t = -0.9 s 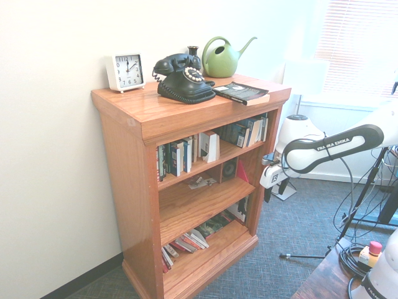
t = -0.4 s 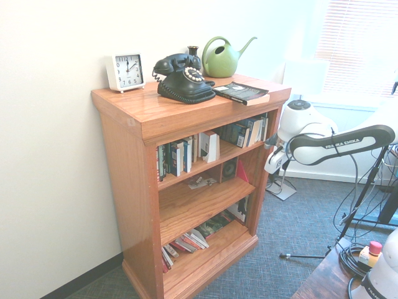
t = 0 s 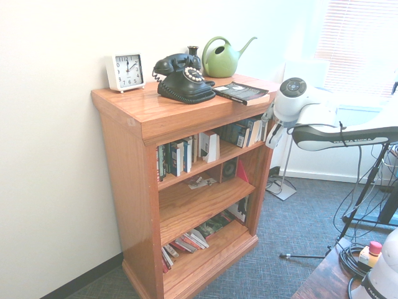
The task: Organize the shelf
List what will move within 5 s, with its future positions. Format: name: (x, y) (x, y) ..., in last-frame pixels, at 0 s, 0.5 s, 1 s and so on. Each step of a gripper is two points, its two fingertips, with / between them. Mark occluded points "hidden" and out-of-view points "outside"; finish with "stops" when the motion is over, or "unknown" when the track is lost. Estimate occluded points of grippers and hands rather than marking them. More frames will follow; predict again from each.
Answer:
black paperback book: (241, 93) (241, 93) (241, 93) (241, 93) (241, 93) (241, 93) (241, 93) (241, 89) (250, 82) (273, 89) (283, 118)
robot gripper: (271, 146)/(281, 135) (262, 123)/(268, 107) (252, 115)/(258, 98) (252, 110)/(257, 94) (252, 106)/(256, 90) (250, 105)/(254, 90) (251, 100)/(253, 94) (253, 95)/(254, 91) (263, 86)/(265, 83) (285, 93)/(287, 90) (294, 122)/(297, 119)

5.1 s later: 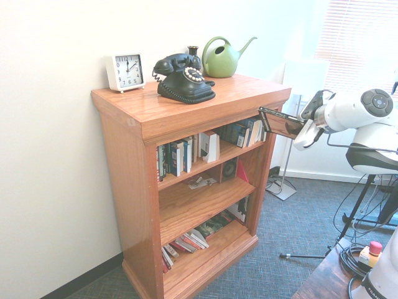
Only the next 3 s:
black paperback book: (284, 125) (269, 148) (255, 153) (241, 153) (230, 149) (222, 144) (220, 143)
robot gripper: (295, 128)/(298, 125) (277, 151)/(281, 148) (262, 156)/(265, 154) (247, 155)/(250, 153) (235, 151)/(238, 149) (226, 146)/(229, 144) (224, 146)/(228, 143)

